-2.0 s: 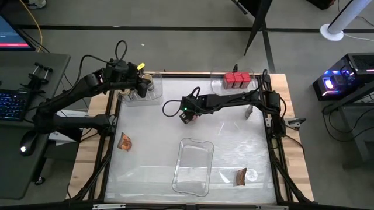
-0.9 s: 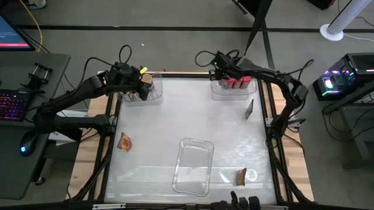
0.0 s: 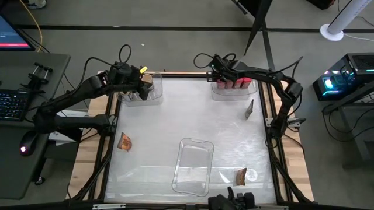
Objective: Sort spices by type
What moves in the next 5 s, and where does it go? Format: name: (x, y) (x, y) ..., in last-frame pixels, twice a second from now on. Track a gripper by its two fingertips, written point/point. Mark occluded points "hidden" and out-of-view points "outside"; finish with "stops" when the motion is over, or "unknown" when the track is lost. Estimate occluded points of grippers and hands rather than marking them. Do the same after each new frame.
robot's right gripper: (215, 77)/(223, 77) (216, 77)/(224, 76) (223, 84)/(223, 84) (222, 85)/(222, 85) (217, 79)/(217, 79) (215, 77)/(215, 77) (216, 79)/(216, 79) (217, 75)/(217, 75) (233, 84)/(233, 84) (230, 83)/(230, 83) (238, 86)/(238, 86)

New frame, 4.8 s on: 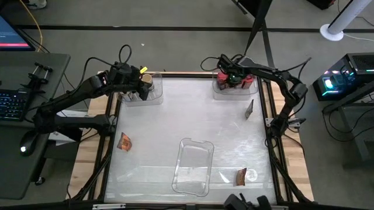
orange spice packet: (250, 110) (250, 110) (250, 110) (250, 110) (250, 110) (250, 110) (250, 110) (250, 110) (249, 110) (238, 113) (235, 114)
robot's left gripper: (151, 85)/(151, 85) (151, 85)/(151, 85) (151, 85)/(151, 85) (151, 85)/(151, 85) (151, 85)/(151, 85) (151, 85)/(151, 85) (151, 85)/(151, 85) (152, 84)/(152, 84) (151, 91)/(151, 91) (153, 98)/(153, 98) (157, 102)/(157, 102)
robot's right gripper: (231, 85)/(231, 85) (241, 82)/(241, 82) (239, 82)/(239, 82) (244, 85)/(244, 85) (245, 87)/(245, 87) (245, 86)/(245, 86) (248, 105)/(250, 105) (249, 105)/(259, 105) (245, 107)/(252, 106) (226, 96)/(226, 96) (235, 102)/(236, 101)

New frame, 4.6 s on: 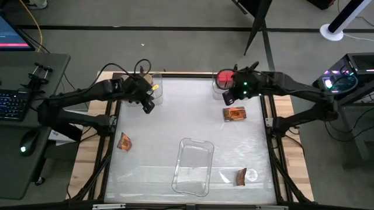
orange spice packet: (235, 114) (235, 114) (234, 114) (234, 114) (234, 114) (234, 109) (211, 133) (200, 149) (196, 160) (193, 170) (192, 173)
robot's left gripper: (153, 98)/(153, 98) (159, 103)/(159, 103) (162, 104)/(162, 104) (163, 105)/(163, 105) (163, 106)/(163, 106) (161, 107)/(161, 107) (154, 104)/(154, 104) (154, 103)/(154, 103) (154, 103)/(154, 103) (155, 102)/(155, 102) (157, 106)/(157, 106)
robot's right gripper: (224, 94)/(224, 94) (235, 108)/(237, 107) (239, 116)/(250, 115) (236, 109)/(246, 109) (237, 111)/(241, 110) (238, 106)/(239, 105) (211, 113)/(211, 113) (197, 153)/(197, 152) (196, 164)/(197, 158) (202, 161)/(201, 159) (203, 164)/(203, 163)

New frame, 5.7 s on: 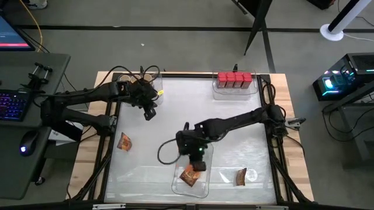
orange spice packet: (191, 174) (191, 174) (191, 174) (191, 174) hidden (188, 159) stops
robot's right gripper: (191, 165)/(191, 165) (195, 181)/(195, 181) (196, 170)/(196, 170) (197, 168)/(197, 168) (193, 159)/(193, 159) (190, 156)/(190, 156) (208, 153)/(209, 153) (235, 181)/(249, 179) (234, 179)/(248, 179) (230, 178)/(243, 178) (237, 178)/(238, 178)

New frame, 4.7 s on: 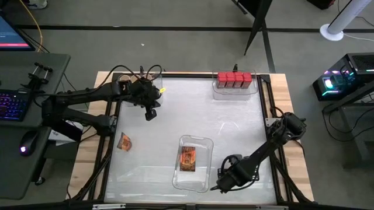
orange spice packet: hidden hidden (191, 146) (190, 158) (189, 161) (188, 164) (189, 166) stops
robot's left gripper: (160, 106)/(160, 106) (160, 106)/(160, 106) (156, 111)/(156, 111) (152, 120)/(152, 120) (150, 121)/(150, 121) (150, 122)/(150, 122) (150, 122)/(150, 122) (145, 117)/(145, 118) (116, 125)/(121, 131) (120, 137)/(128, 141) (121, 139)/(127, 143)
robot's right gripper: (231, 177)/(242, 177) (238, 176)/(239, 175) (204, 141)/(204, 140) (196, 163)/(196, 162) (193, 165)/(192, 163) (193, 171)/(192, 168) (189, 156)/(187, 147) (197, 145)/(197, 135) (202, 138)/(205, 128) (202, 137)/(205, 128) (206, 136)/(209, 126)

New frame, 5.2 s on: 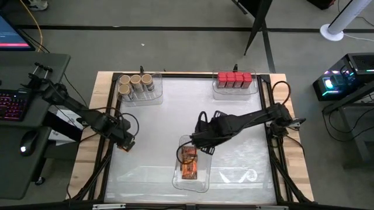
orange spice packet: (124, 143) (138, 145) (152, 147) (161, 149) (161, 149) (161, 149) hidden hidden (157, 138) (166, 144) (180, 156)
robot's left gripper: (122, 142)/(124, 143) (149, 131)/(149, 132) (157, 129)/(157, 129) (152, 135)/(153, 140) (154, 128)/(160, 135) (153, 137)/(161, 143) (155, 142)/(163, 149) (157, 146)/(164, 153) (159, 149)/(159, 149) (159, 141)/(159, 142) (187, 158)/(187, 159)
robot's right gripper: (208, 137)/(212, 127) (215, 140)/(222, 132) (214, 143)/(222, 136) (214, 138)/(221, 130) (214, 141)/(222, 133) (214, 140)/(221, 131) (214, 139)/(221, 131) (214, 139)/(220, 130) (214, 139)/(220, 130) (213, 137)/(220, 128) (214, 135)/(222, 127)

